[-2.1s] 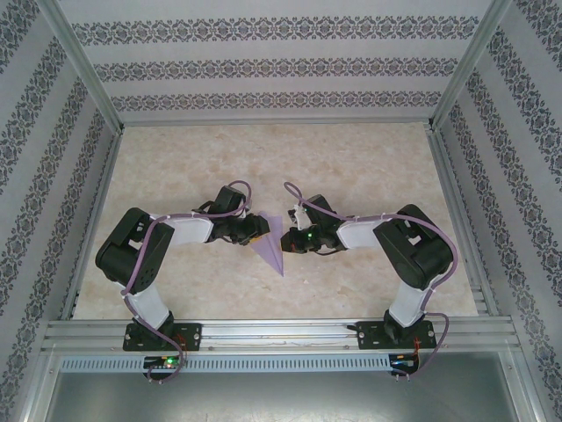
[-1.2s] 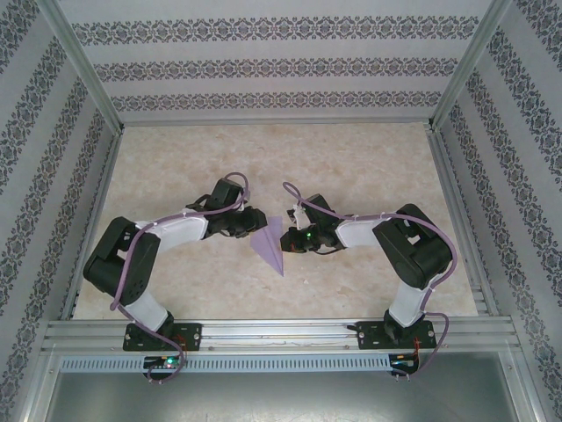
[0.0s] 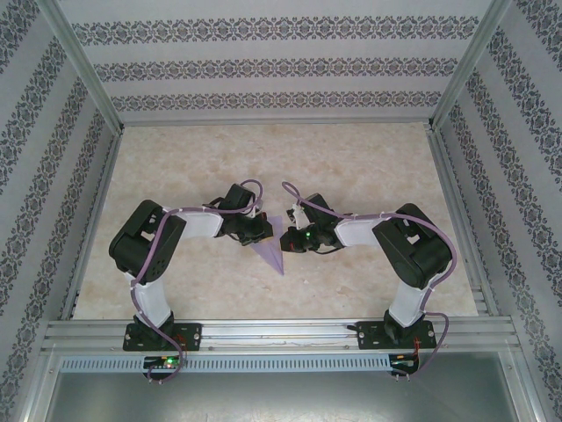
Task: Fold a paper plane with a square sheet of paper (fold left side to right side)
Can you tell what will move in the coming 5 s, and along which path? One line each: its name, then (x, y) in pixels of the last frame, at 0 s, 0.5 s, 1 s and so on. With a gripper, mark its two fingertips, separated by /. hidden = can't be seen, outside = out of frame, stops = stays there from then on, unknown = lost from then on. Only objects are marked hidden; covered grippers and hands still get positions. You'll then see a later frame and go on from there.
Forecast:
robot's right gripper: (281, 249)/(281, 249) (281, 248)/(281, 248) (279, 248)/(281, 248) (281, 241)/(287, 241) (272, 259)/(272, 259) (277, 268)/(277, 268) (279, 269)/(279, 269) (279, 270)/(279, 270) (279, 272)/(279, 272) (288, 280)/(288, 280) (275, 256)/(275, 256)

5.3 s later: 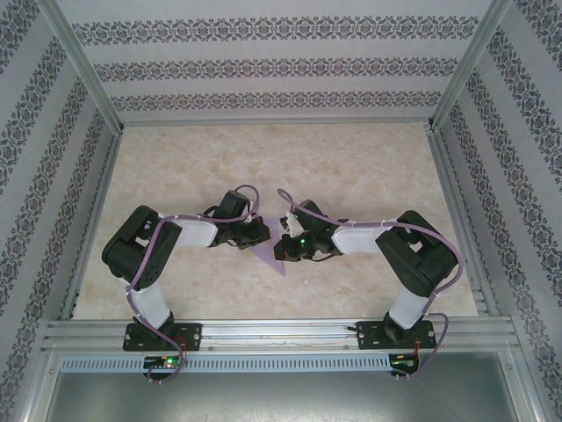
robot's left gripper: (269, 238)/(269, 238) (269, 237)/(269, 237) (265, 232)/(265, 232) (272, 245)/(272, 245) (272, 247)/(272, 247) (272, 245)/(272, 245) (264, 232)/(264, 232) (259, 224)/(259, 224) (252, 214)/(252, 214) (238, 207)/(238, 207) (266, 232)/(266, 232)

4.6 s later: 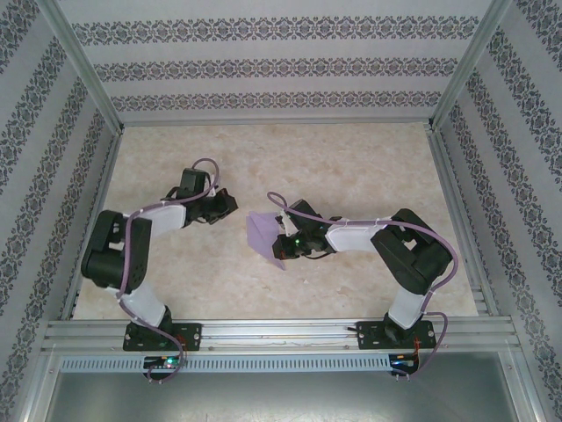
robot's left gripper: (237, 207)/(237, 207) (268, 233)/(268, 233) stops
robot's right gripper: (276, 255)/(276, 255) (275, 255)/(275, 255) (277, 256)/(277, 256) (272, 258)/(272, 258) (274, 266)/(274, 266) (275, 268)/(275, 268) (269, 254)/(269, 254) (271, 263)/(271, 263) (272, 268)/(272, 268) (282, 281)/(282, 281) (269, 256)/(269, 256)

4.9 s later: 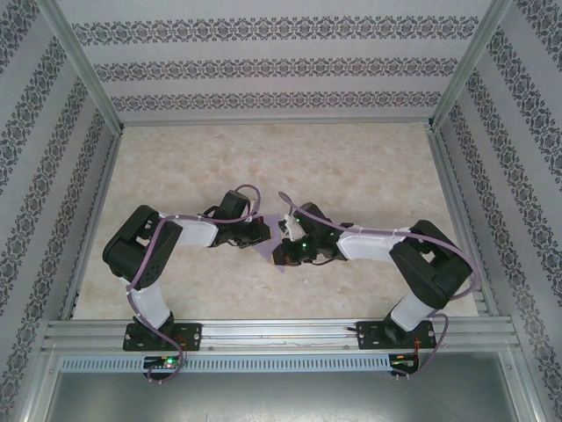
folded purple paper: (267, 237) (267, 237) (267, 237) (266, 238) (266, 238) (265, 237) (266, 234) (267, 223) (268, 213) (270, 202) (269, 202)
robot's left gripper: (270, 237)/(270, 237) (270, 237)/(270, 237) (269, 237)/(269, 237) (267, 234)/(270, 233) (244, 212)/(254, 210) (230, 223)/(242, 220) (230, 221)/(241, 217) (245, 202)/(251, 202) (262, 202)/(267, 203) (267, 202)/(267, 203) (267, 202)/(267, 202)
robot's right gripper: (273, 262)/(273, 262) (269, 250)/(269, 250) (273, 264)/(273, 264) (287, 271)/(289, 271) (277, 242)/(284, 242) (273, 241)/(278, 241) (277, 233)/(277, 233) (287, 207)/(287, 207) (279, 214)/(279, 214) (277, 213)/(277, 213) (296, 204)/(301, 199)

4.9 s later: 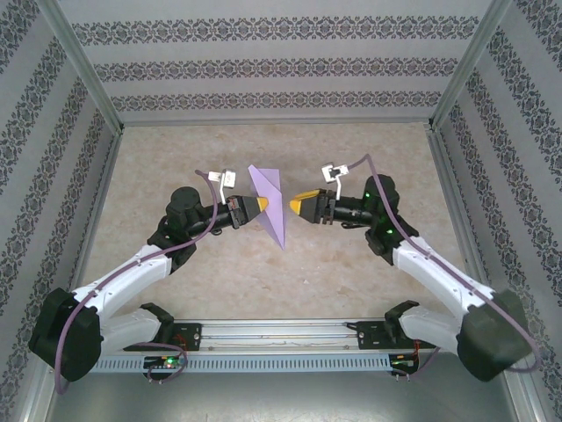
folded purple paper: (269, 201) (270, 203) (272, 204) (275, 203) (286, 212) (299, 227) (300, 234) stops
robot's left gripper: (267, 201)/(267, 201) (268, 202)/(268, 202) (270, 203)/(270, 203) (270, 202)/(272, 202) (231, 202)/(242, 203) (187, 215)/(202, 211) (189, 217)/(205, 213) (219, 224)/(235, 220) (259, 235)/(271, 230) (277, 233)/(286, 228) (285, 228)/(286, 227)
robot's right gripper: (290, 204)/(294, 200) (282, 224)/(290, 221) (277, 215)/(281, 214) (280, 214)/(280, 214) (296, 215)/(296, 215) (307, 230)/(307, 230) (291, 247)/(303, 238) (307, 224)/(338, 219) (333, 225)/(357, 233) stops

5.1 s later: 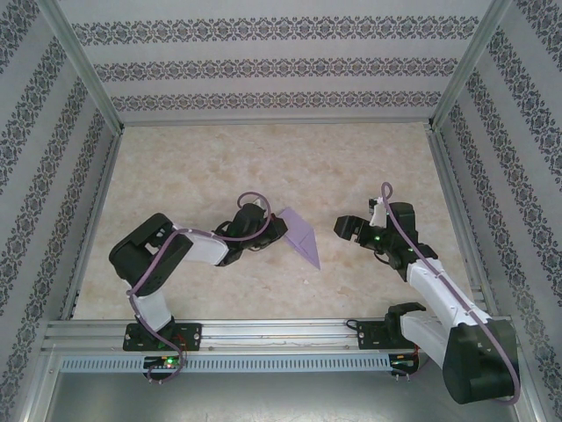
folded purple paper: (299, 235) (286, 224) (286, 237) (286, 242) (287, 245) (289, 246) (290, 247) (291, 247) (292, 248) (294, 250) (299, 251)
robot's left gripper: (286, 226)/(286, 226) (279, 215)/(279, 215) (279, 227)/(279, 227) (277, 230)/(277, 230) (269, 230)/(275, 232) (257, 236)/(267, 240) (291, 263)/(300, 272) (287, 262)/(296, 273) (282, 263)/(288, 269) (284, 265)/(285, 267) (287, 271)/(287, 271)
robot's right gripper: (336, 224)/(353, 230) (323, 221)/(337, 223) (296, 231)/(303, 226) (295, 224)/(297, 223) (298, 224)/(298, 224) (301, 228)/(301, 228) (302, 228)/(302, 228) (304, 227)/(304, 227) (304, 228)/(304, 228) (305, 229)/(305, 229) (326, 216)/(332, 220)

